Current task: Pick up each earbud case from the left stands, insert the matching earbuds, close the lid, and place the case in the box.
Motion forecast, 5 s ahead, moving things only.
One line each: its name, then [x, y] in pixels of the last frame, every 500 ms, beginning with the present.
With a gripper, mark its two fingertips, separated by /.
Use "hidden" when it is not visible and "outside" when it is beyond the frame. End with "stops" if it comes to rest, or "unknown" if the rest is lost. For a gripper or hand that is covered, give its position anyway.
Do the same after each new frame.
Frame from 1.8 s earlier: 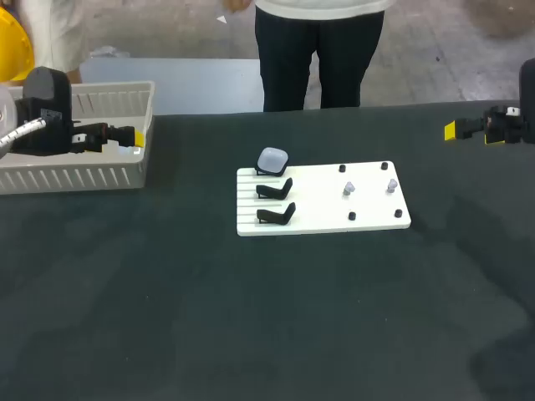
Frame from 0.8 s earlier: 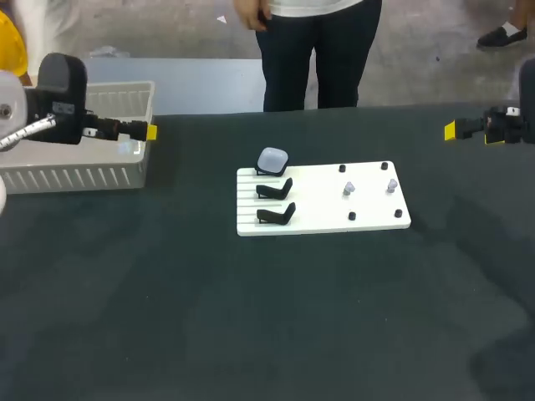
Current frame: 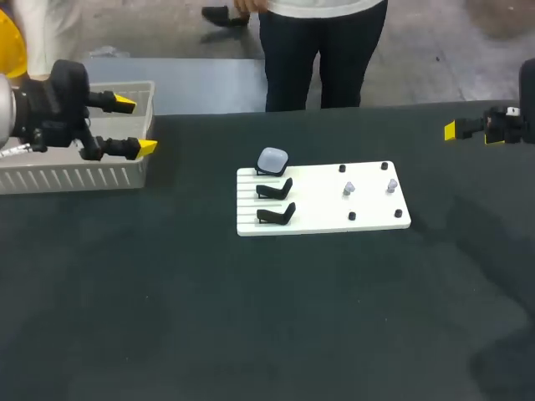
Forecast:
robot's left gripper: [134, 109]/[153, 144] [155, 114]/[166, 151] [204, 132]/[212, 167] [240, 137]/[245, 170] [247, 136]/[251, 168] [255, 138]/[259, 168] [268, 147]/[270, 170] [273, 152]/[275, 172] [275, 157]/[276, 172] [275, 161]/[276, 171] [273, 156]/[273, 163]

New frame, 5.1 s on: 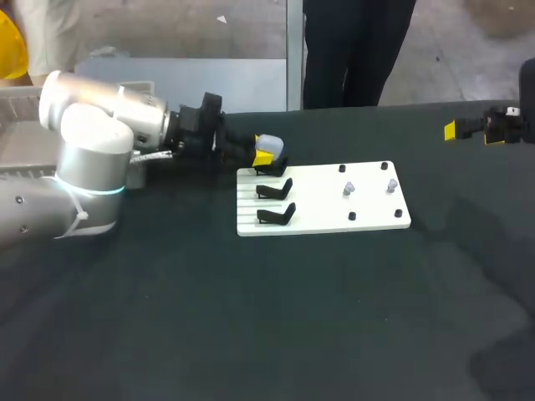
pale lavender earbud case: [268, 148] [275, 130] [303, 120] [325, 124] [327, 126] [314, 121] [302, 116] [294, 113] stops
robot's left gripper: [271, 149]/[272, 157] [278, 131]/[279, 140] [306, 121]/[307, 130] [328, 126]/[329, 136] [331, 128]/[331, 138] [322, 125]/[322, 135] [308, 119]/[308, 128] [296, 116]/[297, 125] stops
robot's right gripper: [449, 136]/[486, 139] [432, 142]/[470, 142] [365, 140]/[401, 133] [337, 138]/[370, 129] [339, 131]/[372, 124] [353, 121]/[388, 112] [385, 148]/[430, 135] [393, 175]/[440, 161] [386, 193]/[429, 176] [389, 193]/[414, 180] [387, 193]/[403, 185]

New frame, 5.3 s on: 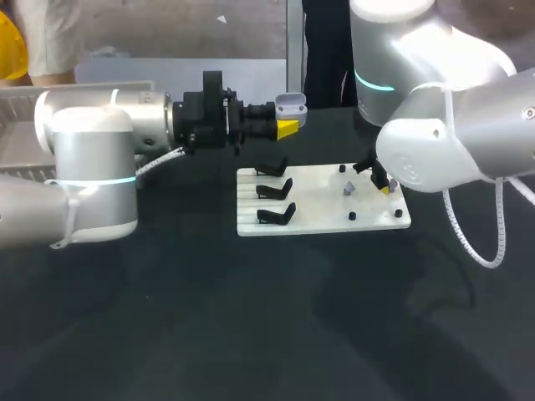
small lavender earbud: [392, 185] [392, 185] [391, 170] [390, 156] [382, 129] [372, 124] [360, 119] [348, 114] [337, 108] [319, 103] [305, 100]
robot's right gripper: [388, 191]/[403, 184] [390, 190]/[401, 185] [391, 186]/[399, 182] [386, 160]/[394, 155] [378, 131]/[387, 127] [371, 127]/[381, 124] [358, 125]/[369, 125] [340, 114]/[351, 115] [342, 115]/[352, 116] [313, 100]/[323, 103] [296, 97]/[306, 100]

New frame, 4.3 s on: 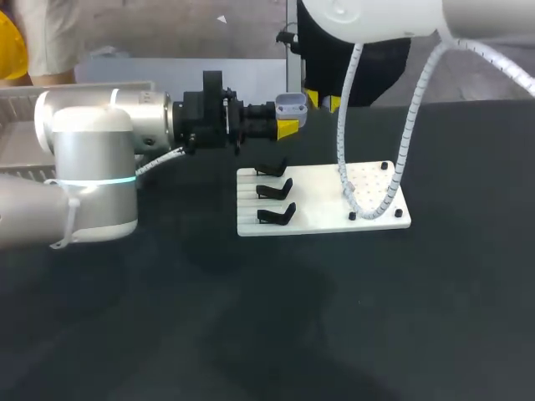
small lavender earbud: [325, 104] [311, 101] [296, 98] [295, 101] [295, 102] [294, 103] [294, 105] stops
robot's right gripper: [323, 106]/[334, 109] [300, 97]/[310, 100] [295, 97]/[304, 100] [294, 101]/[303, 104] [295, 101]/[304, 104] [294, 103]/[303, 106] [293, 106]/[302, 109] [294, 109]/[303, 112] [292, 109]/[306, 114] [286, 90]/[314, 96] [309, 112]/[369, 116]

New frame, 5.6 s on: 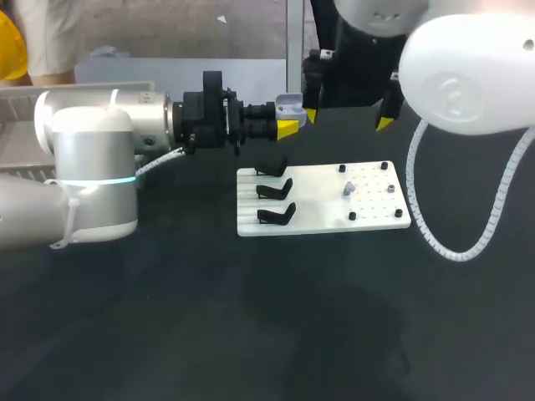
small lavender earbud: [349, 188] [349, 188] [349, 188] [349, 188] [349, 188] [349, 188] [349, 188] [348, 187] [348, 184] [348, 173] [328, 138]
robot's right gripper: [318, 119]/[378, 126] [339, 159]/[390, 178] [329, 172]/[375, 192] [325, 184]/[370, 204] [334, 187]/[365, 200] [338, 190]/[359, 199] [341, 190]/[356, 197] [345, 191]/[353, 194] [344, 185]/[352, 188] [345, 175]/[354, 177] [325, 137]/[334, 137]

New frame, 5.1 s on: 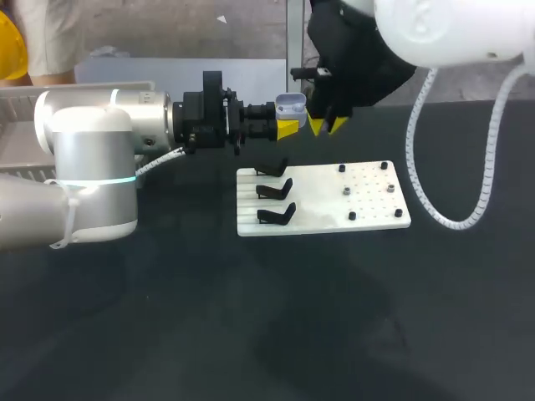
small lavender earbud: [324, 129] [294, 104] [287, 99] [288, 99] [288, 103] [289, 105] [289, 106] stops
robot's right gripper: [318, 130]/[327, 129] [288, 105]/[297, 103] [282, 101]/[290, 99] [284, 100]/[292, 97] [283, 104]/[291, 101] [283, 105]/[291, 102] [283, 107]/[291, 104] [284, 110]/[292, 106] [283, 111]/[291, 107] [279, 113]/[293, 106] [279, 110]/[297, 101]

